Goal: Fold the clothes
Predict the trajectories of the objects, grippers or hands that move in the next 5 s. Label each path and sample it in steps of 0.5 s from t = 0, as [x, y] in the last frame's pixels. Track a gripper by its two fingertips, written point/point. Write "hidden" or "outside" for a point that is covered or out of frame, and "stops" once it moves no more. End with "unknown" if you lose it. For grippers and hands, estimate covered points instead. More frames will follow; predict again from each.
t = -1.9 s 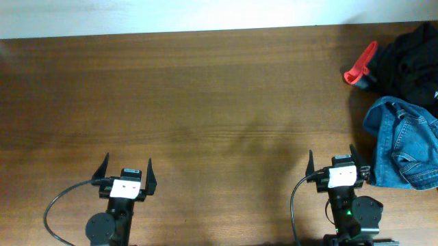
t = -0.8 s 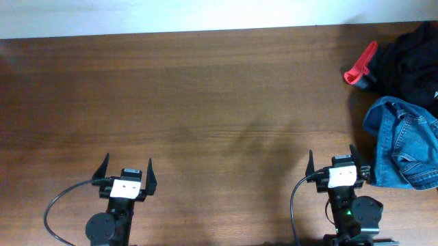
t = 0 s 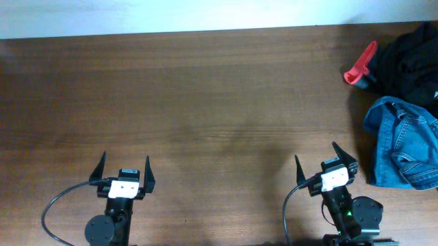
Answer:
robot's left gripper: [106, 153]/[146, 157] [114, 152]/[153, 160] [122, 151]/[160, 162] [108, 121]/[149, 132] [122, 107]/[155, 112] [127, 113]/[158, 116] stops
robot's right gripper: [298, 157]/[333, 144] [290, 161]/[323, 144] [294, 155]/[324, 145] [304, 114]/[337, 114] [375, 117]/[404, 146] outside outside outside [420, 175]/[433, 205] [428, 177]/[433, 203] [415, 150]/[415, 150]

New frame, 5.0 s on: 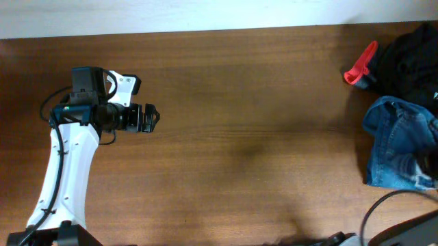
blue denim jeans: [402, 145] [367, 123] [346, 106] [281, 92] [298, 99] [325, 119] [307, 128] [257, 136] [225, 133] [211, 133] [211, 133]
small dark crumpled garment: hidden [390, 171] hidden [375, 164] stops
robot's left gripper: [127, 113]/[158, 116] [127, 113]/[158, 116] [127, 113]/[158, 117] [127, 113]/[158, 117] [127, 113]/[158, 117] [127, 113]/[158, 117] [130, 111]/[161, 115] [120, 66]/[134, 70] [55, 66]/[90, 75] [115, 73]/[128, 75] [193, 117]/[205, 122]
robot's right gripper: [415, 150]/[415, 150] [400, 37]/[400, 37] outside outside outside outside outside [249, 3]/[249, 3] [106, 67]/[137, 49] [264, 29]/[300, 29] [289, 43]/[326, 49]

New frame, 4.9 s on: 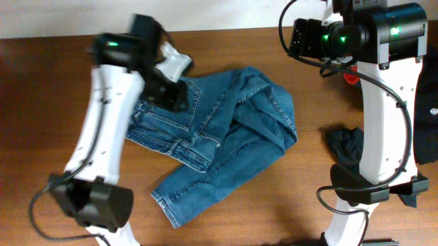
blue denim jeans: [211, 133] [211, 133] [211, 133] [192, 119] [169, 105] [123, 103] [107, 103] [121, 108] [139, 115] [157, 122] [161, 123]
robot's left gripper: [178, 104]/[189, 108] [210, 139]/[225, 151] [206, 132]/[206, 132] [147, 50]/[148, 50] [62, 20]/[63, 21] outside outside outside outside outside/[49, 21] [89, 74]/[114, 75]
robot's right gripper: [291, 43]/[327, 49] [289, 44]/[326, 49] [289, 44]/[326, 49] [286, 45]/[322, 49] [249, 89]/[280, 81] [207, 132]/[229, 117] [158, 163]/[160, 160] [181, 145]/[183, 144] [291, 73]/[293, 73] [279, 72]/[291, 72] [260, 82]/[279, 79]

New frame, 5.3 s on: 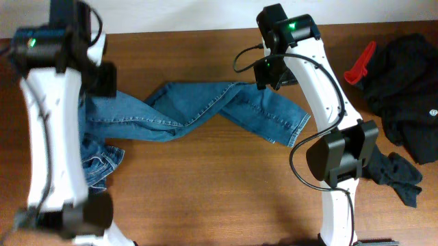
blue denim jeans: [161, 123] [161, 123] [161, 123] [149, 118] [136, 113] [127, 111] [127, 111] [128, 111] [129, 111] [140, 106] [159, 102]
robot's left gripper: [88, 85]/[113, 85] [81, 124]/[110, 120] [82, 131]/[82, 131] [6, 64]/[6, 64] [11, 96]/[37, 86] [100, 113]/[116, 110] [102, 82]/[102, 82] [119, 85]/[119, 85] [128, 86]/[128, 86] [128, 86]/[128, 86] [123, 87]/[132, 87]
robot's right gripper: [262, 86]/[281, 83] [259, 92]/[279, 89] [259, 92]/[279, 89] [259, 91]/[278, 88] [250, 91]/[272, 86] [244, 103]/[266, 97] [244, 103]/[267, 97] [243, 104]/[267, 96] [250, 119]/[257, 117] [276, 51]/[276, 51] [297, 67]/[303, 64]

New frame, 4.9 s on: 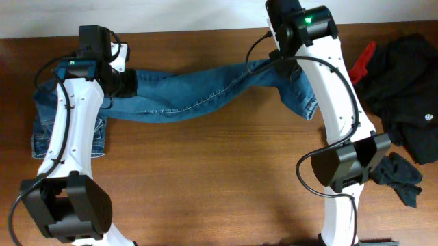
blue denim jeans: [157, 103] [168, 98] [171, 101] [171, 101] [171, 101] [171, 89] [174, 91] [162, 90] [150, 89] [140, 89] [137, 90]
robot's left gripper: [123, 86]/[132, 86] [122, 87]/[133, 87] [112, 87]/[144, 87] [127, 118]/[151, 111] [139, 94]/[139, 94] [114, 19]/[114, 19] [109, 49]/[130, 47] [91, 100]/[124, 91] [97, 107]/[97, 107] outside/[5, 77] [11, 115]/[33, 100]
robot's right gripper: [293, 67]/[299, 64] [313, 45]/[323, 40] [276, 59]/[302, 49] [236, 97]/[265, 95] [234, 97]/[262, 95] [236, 98]/[264, 95] [244, 104]/[273, 99] [247, 113]/[276, 108] [248, 115]/[277, 110] stops

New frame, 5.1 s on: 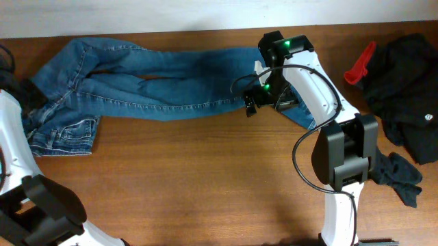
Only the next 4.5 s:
blue denim jeans: [137, 90] [137, 90] [136, 90] [127, 87] [144, 111] [147, 115] [147, 115] [148, 114] [148, 114] [158, 111]
robot's left gripper: [17, 118]/[39, 103] [61, 158]/[79, 143] [68, 139]/[68, 139] [2, 58]/[2, 58] [8, 79]/[30, 71] [21, 104]/[49, 92] [66, 106]/[88, 96] [87, 100]/[110, 93] stops
robot's right gripper: [248, 116]/[277, 111] [249, 117]/[278, 113] [249, 117]/[278, 113] [249, 118]/[278, 113] [249, 119]/[279, 114] [249, 118]/[278, 113] [256, 104]/[284, 107] [264, 83]/[280, 89] [251, 75]/[273, 88] [282, 87]/[283, 87]

